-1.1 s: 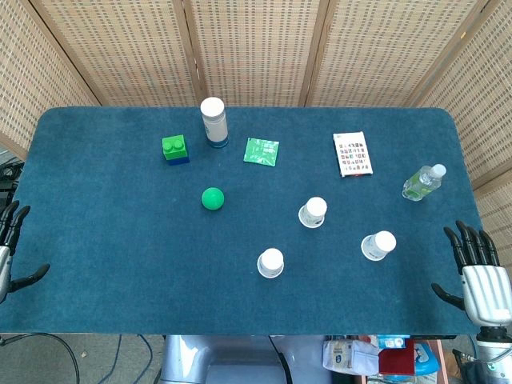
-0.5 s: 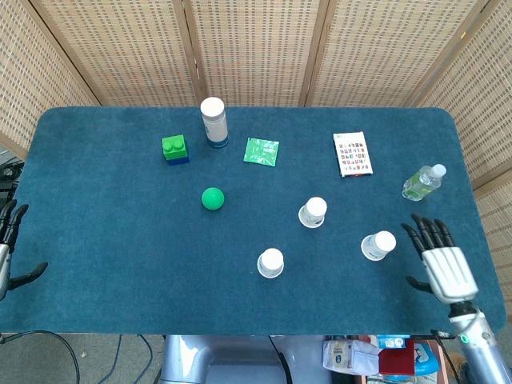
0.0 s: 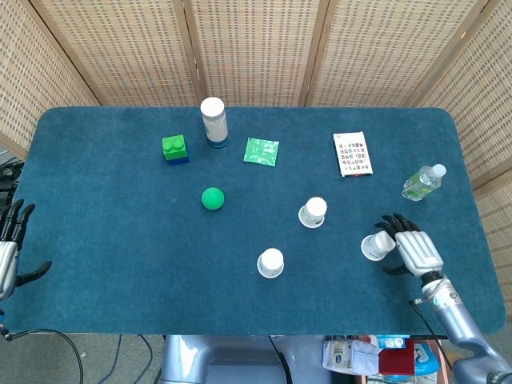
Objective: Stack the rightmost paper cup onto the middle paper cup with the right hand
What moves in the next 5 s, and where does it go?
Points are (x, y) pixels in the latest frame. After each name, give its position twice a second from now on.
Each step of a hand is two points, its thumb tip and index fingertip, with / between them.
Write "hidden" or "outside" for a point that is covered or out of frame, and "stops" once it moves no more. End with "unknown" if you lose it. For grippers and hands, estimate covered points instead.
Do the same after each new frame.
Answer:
white paper cup: (378, 246) (378, 250) (366, 242) (336, 206) (323, 203) (320, 206) (314, 210) stops
right robot hand: (384, 270)/(376, 226) (382, 262)/(381, 236) (371, 255)/(369, 229) (338, 218)/(334, 192) (327, 215)/(322, 190) (324, 216)/(319, 190) (315, 220)/(303, 174) (300, 278)/(270, 237) (287, 280)/(261, 244) (283, 276)/(269, 251) (283, 267)/(272, 241)

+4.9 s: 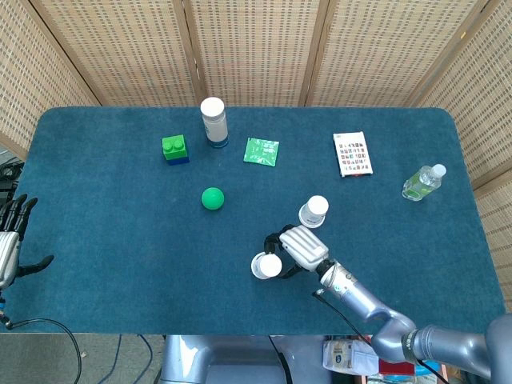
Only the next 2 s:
white paper cup: (266, 266) (287, 210) (313, 200) (314, 201) (317, 202)
right robot hand: (279, 277)/(266, 252) (300, 226)/(294, 198) (320, 212)/(320, 186) stops

